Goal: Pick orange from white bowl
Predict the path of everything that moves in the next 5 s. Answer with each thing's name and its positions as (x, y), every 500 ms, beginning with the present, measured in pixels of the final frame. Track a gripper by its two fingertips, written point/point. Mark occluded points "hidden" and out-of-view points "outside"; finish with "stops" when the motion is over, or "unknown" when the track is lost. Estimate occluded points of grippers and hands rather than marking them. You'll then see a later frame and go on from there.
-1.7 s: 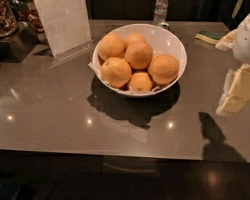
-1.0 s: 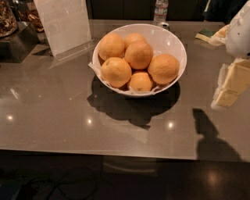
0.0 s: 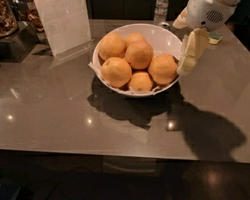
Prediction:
robot gripper with cream fingers: (181, 73)/(175, 25) (175, 72)/(174, 28) (170, 72)/(173, 31) (163, 69)/(170, 32) (161, 67)/(168, 32) (151, 70)/(159, 37) (146, 70)/(154, 40) (141, 69)/(150, 40) (134, 68)/(145, 38) (133, 65)/(143, 40) (132, 64)/(141, 41)

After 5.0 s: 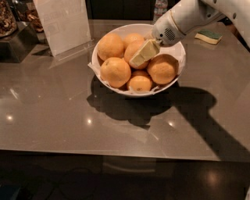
robot gripper with cream fingers: (132, 64)/(141, 41) (132, 63)/(140, 41) (132, 60)/(140, 40) (133, 60)/(140, 40) (132, 60)/(140, 40) (131, 60)/(139, 40) (130, 65)/(140, 39) (130, 70)/(141, 39) (130, 70)/(142, 39) (130, 66)/(140, 40) (130, 64)/(139, 41)

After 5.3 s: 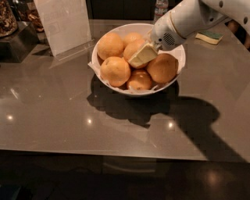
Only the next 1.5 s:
large orange: (138, 54) (137, 46) (136, 37) (139, 37)
robot gripper with cream fingers: (131, 64)/(139, 41) (132, 58)/(138, 31) (131, 52)/(136, 20) (135, 56)/(138, 18)

